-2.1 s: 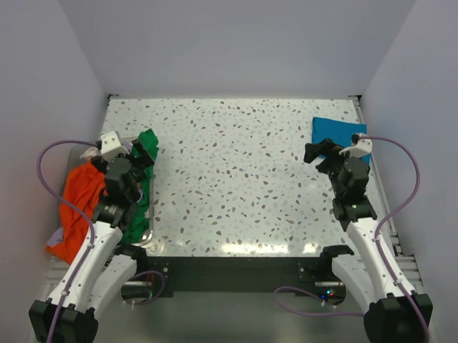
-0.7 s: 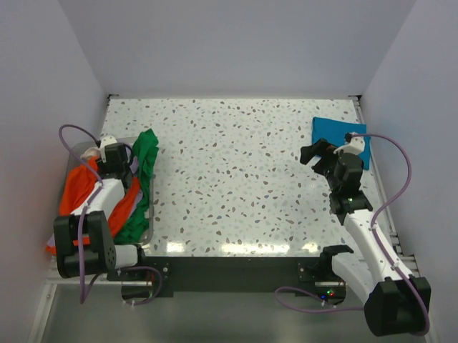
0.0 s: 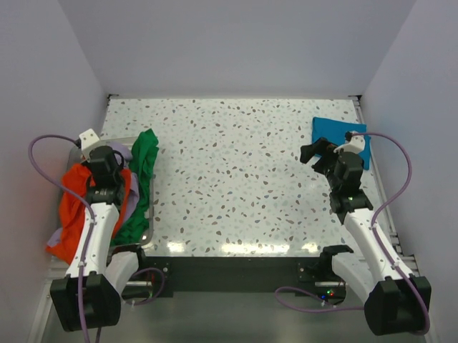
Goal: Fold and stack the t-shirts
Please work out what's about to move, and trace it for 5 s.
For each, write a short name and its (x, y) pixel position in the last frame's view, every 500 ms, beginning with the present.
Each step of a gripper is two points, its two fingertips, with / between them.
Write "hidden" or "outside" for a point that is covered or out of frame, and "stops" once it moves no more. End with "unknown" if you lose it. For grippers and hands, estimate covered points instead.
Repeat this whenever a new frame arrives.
orange t-shirt: (87, 207) (87, 207) (87, 207) (87, 207) (87, 207) (94, 177) (103, 134) (138, 137) (198, 146) (246, 144) (246, 160)
robot's left gripper: (102, 163)/(105, 162) (111, 182)/(125, 174) (116, 185)/(129, 177) (118, 187)/(126, 182) (119, 177)/(119, 177) (101, 129)/(101, 129) (79, 24)/(79, 24) (161, 6)/(161, 6) (233, 1)/(233, 1) (239, 38)/(239, 38) (188, 144)/(206, 146)
robot's right gripper: (302, 147)/(323, 155) (300, 149)/(320, 157) (297, 150)/(316, 157) (295, 151)/(314, 158) (294, 151)/(313, 159) (294, 148)/(313, 155) (294, 147)/(314, 154) (294, 146)/(314, 153) (296, 145)/(316, 152) (296, 145)/(316, 152) (290, 153)/(310, 161)

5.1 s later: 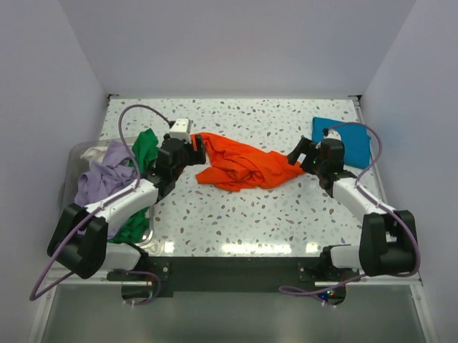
orange t-shirt: (245, 164) (245, 164) (245, 164) (245, 164) (247, 160) (250, 156) (252, 156) (252, 156) (249, 155) (239, 153) (235, 153)
robot's left gripper: (186, 146)/(205, 147) (184, 154)/(202, 155) (176, 146)/(193, 145) (187, 139)/(203, 139) (195, 148)/(195, 148) (182, 158)/(199, 159) (177, 168)/(187, 168) (179, 162)/(189, 161) (186, 158)/(186, 158) (165, 125)/(165, 125) (167, 135)/(167, 135)
robot's right gripper: (288, 156)/(307, 164) (278, 155)/(297, 161) (263, 165)/(283, 168) (257, 175)/(275, 176) (267, 159)/(267, 159) (281, 131)/(297, 134) (276, 145)/(294, 147) (268, 147)/(287, 148) (269, 148)/(288, 150) (276, 149)/(296, 151) (268, 147)/(285, 150)

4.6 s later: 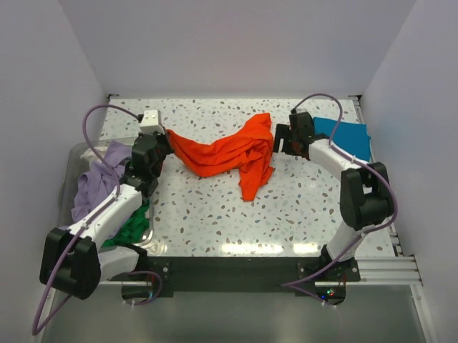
orange t-shirt: (235, 153) (235, 153) (227, 130) (233, 135) (237, 167) (238, 175) (238, 175) (238, 175) (238, 175) (240, 172) (242, 165)
robot's left gripper: (166, 132)/(166, 132) (167, 135)/(167, 135) (157, 104)/(157, 104) (138, 109)/(138, 109) (159, 158)/(159, 158) (161, 158)/(161, 158) (161, 158)/(161, 158) (162, 157)/(162, 157) (162, 157)/(162, 157) (161, 157)/(161, 157) (159, 153)/(159, 153)
robot's right gripper: (275, 149)/(295, 151) (267, 143)/(278, 145) (267, 110)/(267, 110) (296, 121)/(298, 121) (291, 148)/(310, 151) (274, 152)/(287, 154) (267, 148)/(275, 149) (267, 149)/(273, 150) (267, 153)/(272, 153) (271, 151)/(271, 151) (279, 133)/(280, 133)

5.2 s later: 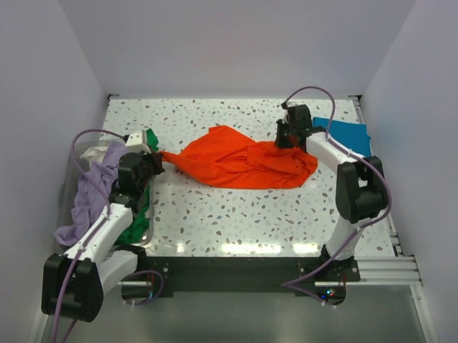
orange t-shirt: (243, 161) (243, 161) (243, 161) (243, 161) (243, 161) (249, 159) (250, 151) (254, 131) (253, 114) (246, 103) (252, 107)
robot's left gripper: (160, 154)/(160, 154) (161, 155)/(161, 155) (162, 155)/(162, 155) (161, 154)/(161, 154) (161, 154)/(161, 154) (158, 147)/(158, 147) (157, 138)/(157, 138) (134, 91)/(134, 91) (141, 70)/(141, 70) (163, 83)/(163, 83) (119, 79)/(119, 79)
robot's right gripper: (276, 144)/(278, 144) (273, 148)/(279, 148) (275, 143)/(280, 143) (275, 144)/(280, 144) (279, 145)/(279, 145) (295, 117)/(295, 117) (301, 122)/(301, 122) (360, 71)/(360, 71) (353, 36)/(353, 36) (312, 55)/(312, 55) (405, 26)/(405, 26)

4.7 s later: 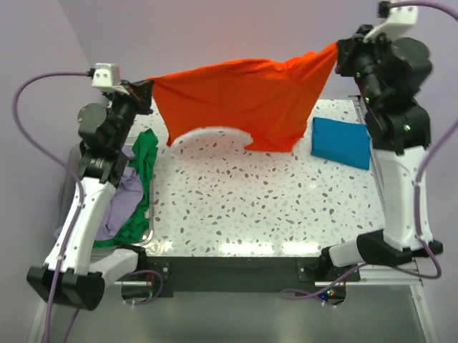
orange t-shirt: (243, 98) (258, 113) (257, 153) (246, 169) (242, 170) (242, 170) (245, 166) (248, 165) (248, 165) (251, 163) (254, 161)
robot's left gripper: (151, 80)/(151, 80) (102, 74)/(102, 74) (164, 66)/(164, 66) (181, 106)/(197, 104) (180, 127)/(198, 126) (180, 146)/(198, 146) (183, 144)/(201, 144) (190, 142)/(208, 143) (181, 140)/(201, 140) (180, 143)/(200, 143) (186, 139)/(205, 139)
robot's right gripper: (341, 40)/(341, 40) (434, 21)/(434, 21) (339, 24)/(339, 24) (290, 97)/(312, 96) (281, 117)/(304, 121) (270, 155)/(290, 160) (281, 148)/(301, 155) (289, 148)/(309, 156) (278, 159)/(299, 164) (281, 158)/(302, 163) (289, 156)/(309, 162)

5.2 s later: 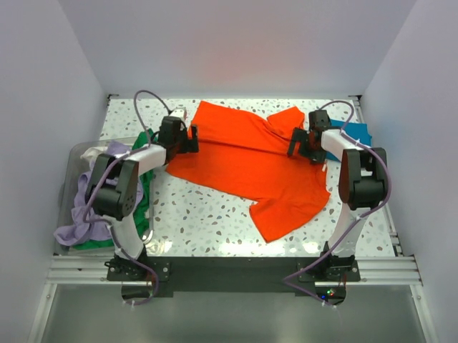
robot's left gripper: (177, 145)/(197, 145) (165, 164)/(183, 161) (163, 173)/(177, 170) (165, 170)/(174, 168) (169, 168)/(170, 167) (171, 166)/(171, 166) (175, 165)/(175, 165) (174, 165)/(174, 165) (175, 165)/(175, 165) (172, 163)/(172, 163) (166, 165)/(166, 165)
robot's right gripper: (290, 156)/(310, 163) (289, 158)/(310, 164) (287, 159)/(308, 166) (287, 159)/(308, 165) (287, 159)/(308, 165) (267, 159)/(289, 161) (270, 206)/(286, 205) (266, 237)/(278, 236) (262, 239)/(272, 238) (273, 247)/(273, 247) (276, 250)/(276, 250)

